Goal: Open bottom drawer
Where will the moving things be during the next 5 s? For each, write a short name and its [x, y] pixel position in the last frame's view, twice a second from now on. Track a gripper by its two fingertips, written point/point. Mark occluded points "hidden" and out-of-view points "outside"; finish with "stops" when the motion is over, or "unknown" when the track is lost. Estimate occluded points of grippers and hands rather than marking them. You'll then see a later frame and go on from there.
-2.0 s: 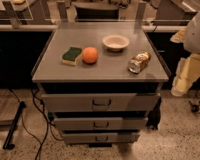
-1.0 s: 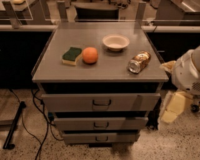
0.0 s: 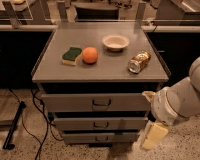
white gripper with yellow fingers: [142, 93]/[144, 149] [145, 101]/[147, 154] [148, 118]/[150, 159] [141, 127]/[143, 159] [140, 128]/[141, 159] [134, 134]/[135, 159] [128, 139]/[128, 159] [125, 146]/[124, 159] [124, 152]/[122, 159] [123, 151]/[121, 159] [123, 149]/[120, 159]

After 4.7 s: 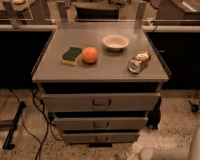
white gripper with yellow fingers: [123, 151]/[121, 159] [122, 149]/[120, 159] [122, 147]/[119, 159] [121, 144]/[118, 159] [120, 140]/[117, 159] [121, 137]/[117, 159] [122, 134]/[118, 159] [122, 131]/[117, 155] [121, 131]/[116, 155] [121, 131]/[116, 156] [120, 132]/[117, 158]

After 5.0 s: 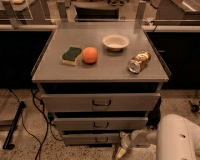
white gripper with yellow fingers: [120, 132]/[117, 158] [119, 134]/[118, 159] [118, 137]/[120, 159] [119, 139]/[121, 159] [118, 140]/[120, 159] [118, 139]/[120, 159] [119, 135]/[118, 159] [119, 133]/[117, 159] [119, 132]/[116, 158] [119, 131]/[115, 157] [119, 131]/[114, 157]

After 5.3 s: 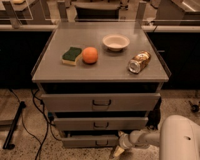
gray drawer with black handle: [101, 140] [101, 140] [101, 140] [101, 141] [101, 142] [101, 143] [101, 145] [101, 147] [102, 148] [102, 150] [102, 152]
white gripper with yellow fingers: [119, 131]/[114, 157] [119, 131]/[115, 157] [120, 132]/[115, 158] [121, 133]/[116, 159] [122, 135]/[118, 159] [124, 139]/[121, 159] [125, 142]/[123, 159] [126, 146]/[125, 159] [127, 149]/[126, 159] [127, 152]/[126, 159] [127, 156]/[127, 159]

